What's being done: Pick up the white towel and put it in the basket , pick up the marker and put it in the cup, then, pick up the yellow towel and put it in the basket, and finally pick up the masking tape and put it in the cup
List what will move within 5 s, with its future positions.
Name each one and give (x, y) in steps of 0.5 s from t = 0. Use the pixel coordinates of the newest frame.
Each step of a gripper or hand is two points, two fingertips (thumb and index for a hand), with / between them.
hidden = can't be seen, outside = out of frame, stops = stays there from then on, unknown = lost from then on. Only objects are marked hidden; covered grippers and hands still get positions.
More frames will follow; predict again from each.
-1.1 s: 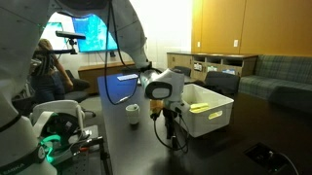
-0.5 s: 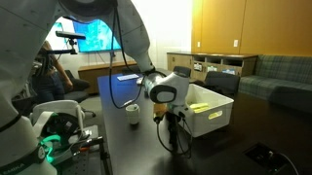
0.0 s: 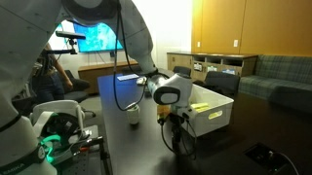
small orange-brown masking tape roll: hidden hidden hidden (171, 148) (161, 131) (149, 114) (138, 106) (132, 103) stops
human hand on the left: outside outside outside outside (39, 46)/(40, 43) (39, 44)/(41, 42) (40, 43)/(43, 43) (41, 44)/(45, 44) (43, 46)/(47, 46) stops
gripper: (175, 145)/(173, 132) (177, 147)/(175, 136) (176, 147)/(174, 140) (174, 145)/(172, 139) (164, 132)/(160, 128) (152, 116)/(148, 114) (142, 107)/(137, 105) (135, 104)/(130, 102) stops

